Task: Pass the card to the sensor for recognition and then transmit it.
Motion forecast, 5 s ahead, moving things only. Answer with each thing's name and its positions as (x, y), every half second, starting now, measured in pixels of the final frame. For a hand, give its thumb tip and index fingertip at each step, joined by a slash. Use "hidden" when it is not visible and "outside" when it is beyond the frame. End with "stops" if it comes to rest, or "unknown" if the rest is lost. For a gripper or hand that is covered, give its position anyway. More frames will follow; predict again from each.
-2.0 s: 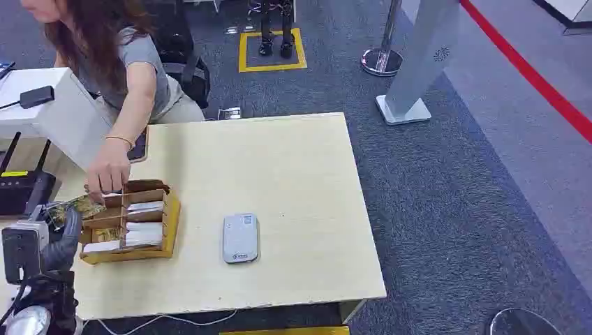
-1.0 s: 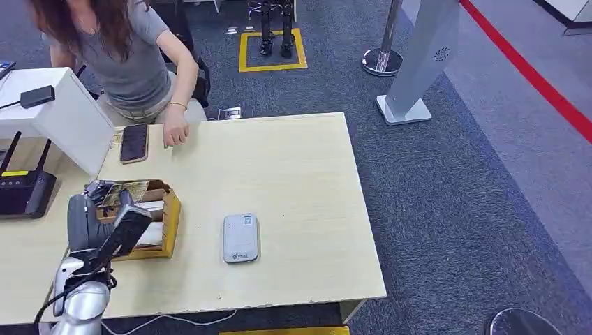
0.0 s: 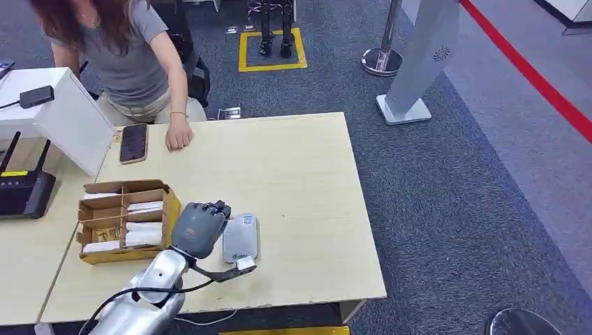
yellow patterned card: hidden hidden hidden hidden (194, 199) (100, 166) (76, 168) (87, 160) (158, 143) (201, 133) (205, 134)
robot hand: (225, 217)/(228, 207) (233, 223)/(236, 213) (229, 221)/(232, 210) (216, 213)/(219, 201) (203, 205)/(206, 192) (92, 170)/(82, 158) (68, 171)/(56, 163) (63, 170)/(47, 162) (54, 174)/(22, 157) (50, 201)/(5, 177) (53, 265)/(1, 236)
human hand: (166, 144)/(171, 150) (149, 151)/(162, 154) (144, 150)/(159, 154) (147, 145)/(160, 152) (151, 140)/(162, 150) (136, 127)/(146, 154) (80, 155)/(87, 167) (96, 151)/(102, 162) (160, 135)/(168, 142) (194, 128)/(204, 135) (183, 132)/(197, 146)

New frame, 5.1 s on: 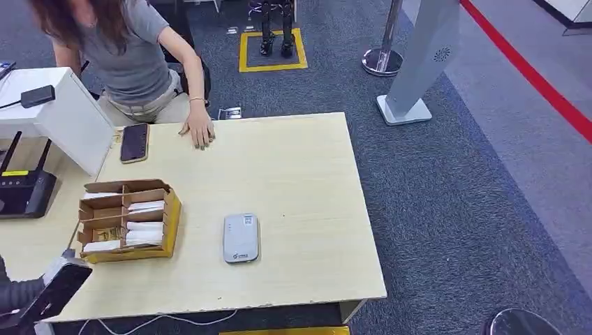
robot hand: (54, 278)/(0, 248) (115, 261)/(78, 205) (120, 258)/(87, 204) (118, 258)/(81, 205) (86, 254)/(39, 207) (42, 271)/(0, 243) (53, 288)/(0, 253) (68, 279)/(1, 238) (90, 273)/(46, 223) (105, 273)/(77, 218) (110, 270)/(85, 214)
human hand: (180, 133)/(196, 148) (151, 142)/(161, 157) (151, 144)/(157, 159) (140, 146)/(158, 165) (145, 146)/(159, 165) stops

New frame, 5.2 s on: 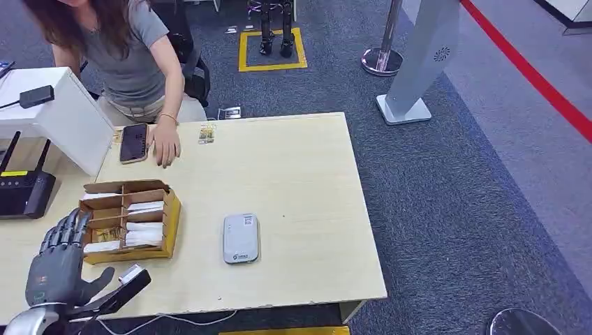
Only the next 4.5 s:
yellow patterned card: hidden hidden hidden hidden hidden (138, 224) (126, 188) (110, 139) (116, 128) (120, 119)
robot hand: (112, 268)/(88, 213) (129, 265)/(121, 208) (136, 267)/(135, 212) (140, 253)/(142, 239) (141, 243)/(143, 230) (142, 233)/(144, 221) (130, 195)/(130, 181) (113, 150)/(111, 131) (110, 158)/(108, 119) (107, 164)/(105, 109)
human hand: (148, 146)/(159, 165) (147, 146)/(158, 165) (148, 146)/(158, 165) (148, 146)/(158, 165) (148, 145)/(159, 164) (149, 144)/(159, 163) (136, 132)/(143, 159) (119, 116)/(122, 150) (119, 115)/(123, 133) (118, 115)/(124, 119)

